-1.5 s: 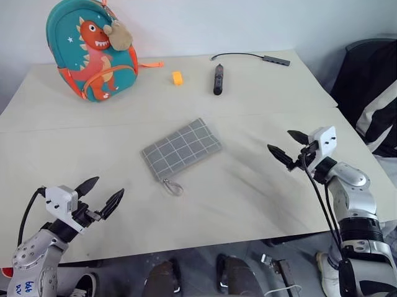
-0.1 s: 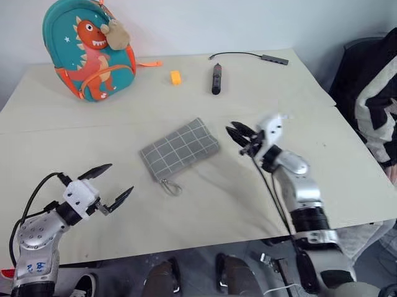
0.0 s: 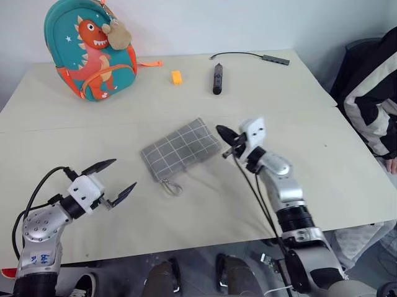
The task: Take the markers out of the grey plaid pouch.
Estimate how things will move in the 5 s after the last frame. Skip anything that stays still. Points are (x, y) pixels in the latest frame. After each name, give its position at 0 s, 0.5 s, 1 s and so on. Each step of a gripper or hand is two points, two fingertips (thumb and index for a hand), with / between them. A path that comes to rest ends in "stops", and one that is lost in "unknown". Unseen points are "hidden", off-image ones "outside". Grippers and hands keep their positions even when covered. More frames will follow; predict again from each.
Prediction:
grey plaid pouch: (181, 150) (180, 150) (178, 149) (178, 149) (183, 147) (187, 144) (185, 143) (185, 144) (194, 145) (198, 146) (199, 150)
left gripper: (116, 159)/(136, 182) (129, 157)/(144, 181) (141, 155)/(151, 180) (151, 156)/(156, 180) (160, 159)/(163, 177) (166, 162)/(166, 170) (164, 163)/(165, 166) (164, 165)/(165, 168) (175, 166)/(176, 170) (177, 165)/(178, 169) (172, 167)/(174, 171)
right gripper: (216, 127)/(218, 125) (213, 135)/(213, 132) (209, 143)/(209, 139) (207, 148)/(207, 143) (207, 147)/(207, 142) (207, 146)/(207, 141) (202, 145)/(205, 137) (188, 153)/(198, 141) (179, 185)/(188, 174) (182, 174)/(185, 169) (198, 167)/(201, 164)
human hand: (388, 166)/(393, 174) (384, 164)/(389, 172) (381, 161)/(385, 170) (380, 159)/(383, 169) (385, 165)/(390, 174) (390, 167)/(394, 177) (389, 167)/(393, 177) (387, 181)/(392, 191) (383, 231)/(387, 236) (372, 233)/(376, 239) (367, 232)/(372, 238)

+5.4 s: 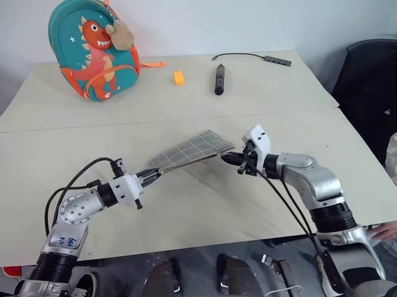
grey plaid pouch: (193, 152) (194, 154) (203, 159) (209, 158) (215, 157) (217, 155) (212, 150) (211, 151) (214, 154) (216, 155) (219, 155)
left gripper: (159, 169)/(161, 173) (152, 169)/(154, 173) (159, 166)/(163, 171) (168, 165)/(171, 170) (176, 164)/(179, 170) (182, 163)/(184, 168) (177, 158)/(180, 163) (179, 159)/(182, 164) (186, 164)/(190, 170) (188, 162)/(191, 168) (188, 159)/(191, 164)
right gripper: (220, 157)/(222, 154) (231, 156)/(233, 152) (243, 135)/(251, 124) (226, 145)/(231, 138) (210, 156)/(212, 151) (197, 161)/(198, 157) (194, 157)/(195, 152) (195, 157)/(197, 151) (198, 162)/(201, 155) (202, 160)/(204, 152) (207, 156)/(208, 149)
human hand: (367, 232)/(372, 238) (378, 230)/(380, 238) outside outside (381, 226)/(384, 235) (380, 227)/(383, 235) (378, 228)/(382, 236) (378, 230)/(382, 237) (373, 229)/(377, 236) (376, 228)/(380, 235) (380, 226)/(385, 234)

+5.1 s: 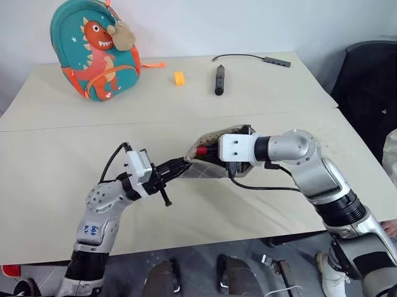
grey plaid pouch: (219, 155) (218, 163) (210, 170) (217, 155) (212, 152) (205, 152) (206, 153) (208, 153) (211, 154) stops
black marker with red cap: (221, 152) (223, 160) (225, 160) (224, 152) (242, 154) (293, 171) (289, 170) stops
left gripper: (188, 158)/(191, 163) (189, 171)/(192, 177) (194, 187)/(195, 194) (179, 163)/(181, 168) (173, 158)/(176, 163) (165, 157)/(168, 162) (166, 158)/(169, 163) (167, 158)/(171, 163) (171, 156)/(175, 161) (173, 157)/(176, 162) (174, 159)/(177, 163)
right gripper: (208, 155)/(208, 148) (208, 163)/(209, 155) (210, 160)/(212, 153) (212, 155)/(214, 145) (229, 161)/(235, 149) (287, 181)/(294, 172) (284, 178)/(291, 170) (263, 130)/(274, 114) (222, 157)/(220, 131) (222, 157)/(221, 138) (223, 165)/(224, 151)
human hand: (381, 226)/(386, 234) (374, 228)/(379, 235) (367, 232)/(373, 238) (383, 225)/(388, 234) (381, 226)/(386, 236) (368, 231)/(374, 237) (369, 232)/(374, 238) outside (388, 225)/(391, 234) (381, 223)/(386, 232) (381, 222)/(386, 231)

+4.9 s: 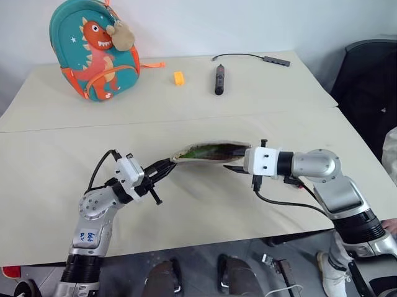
grey plaid pouch: (212, 153) (214, 157) (216, 160) (215, 159) (212, 157) (213, 157) (212, 159) (212, 160) (226, 152) (219, 153) (212, 155)
green highlighter marker: (205, 153) hidden hidden hidden hidden hidden hidden hidden (217, 153) hidden hidden
left gripper: (174, 158)/(177, 163) (176, 159)/(180, 164) (179, 160)/(182, 165) (183, 162)/(186, 167) (186, 163)/(190, 169) (188, 164)/(191, 170) (189, 165)/(192, 170) (189, 167)/(192, 173) (186, 161)/(189, 167) (181, 162)/(184, 167) (175, 162)/(179, 167)
right gripper: (223, 166)/(225, 150) (219, 163)/(220, 153) (215, 160)/(215, 155) (207, 162)/(208, 155) (203, 164)/(205, 155) (201, 165)/(204, 155) (199, 166)/(202, 158) (199, 169)/(203, 158) (210, 160)/(212, 154) (205, 160)/(207, 154) (201, 161)/(202, 155)
human hand: (381, 222)/(386, 231) outside outside (379, 225)/(384, 233) (371, 229)/(377, 235) (368, 231)/(374, 236) (368, 230)/(374, 236) (368, 231)/(373, 236) (375, 227)/(379, 235) stops

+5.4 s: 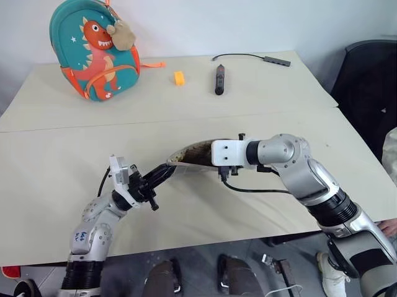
grey plaid pouch: (206, 156) (199, 160) (199, 161) (196, 161) (197, 159) (197, 158) (197, 163) (197, 166) (196, 165) stops
left gripper: (171, 163)/(176, 166) (165, 163)/(169, 167) (166, 166)/(170, 170) (166, 168)/(170, 172) (166, 167)/(170, 171) (164, 168)/(169, 170) (164, 172)/(169, 175) (165, 176)/(169, 179) (164, 175)/(168, 178) stops
right gripper: (197, 161)/(198, 155) (185, 166)/(186, 157) (183, 168)/(183, 159) (178, 167)/(180, 158) (183, 163)/(185, 155) (189, 161)/(189, 153) (189, 166)/(189, 158) (185, 171)/(184, 163) (179, 170)/(178, 163) stops
human hand: (379, 226)/(383, 234) (375, 229)/(380, 235) (365, 228)/(372, 233) (360, 225)/(367, 230) (359, 225)/(365, 229) (364, 223)/(370, 228) (372, 217)/(377, 224) (371, 215)/(375, 222) (360, 218)/(365, 223) (357, 218)/(363, 222) (355, 217)/(360, 222)

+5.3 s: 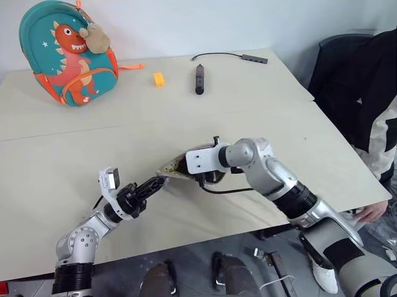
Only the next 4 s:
grey plaid pouch: (192, 166) (191, 160) (189, 153) (183, 146) (175, 144) (167, 142) (142, 143) (119, 152) (103, 158)
green highlighter marker: hidden hidden hidden (216, 106) (227, 132) (238, 157) (246, 173) stops
left gripper: (162, 176)/(166, 179) (159, 170)/(163, 173) (157, 164)/(161, 167) (150, 159)/(154, 162) (142, 160)/(146, 163) (134, 161)/(137, 164) (110, 158)/(114, 161) (86, 170)/(89, 173) (69, 178)/(73, 180)
right gripper: (177, 168)/(177, 163) (184, 150)/(186, 142) (191, 129)/(194, 119) (214, 113)/(221, 99) (220, 125)/(228, 112) (226, 138)/(236, 126) (229, 146)/(241, 134) (229, 156)/(240, 143) (229, 161)/(240, 147)
human hand: (353, 217)/(359, 222) (359, 215)/(364, 221) (368, 213)/(372, 219) outside outside outside (366, 214)/(371, 221) stops

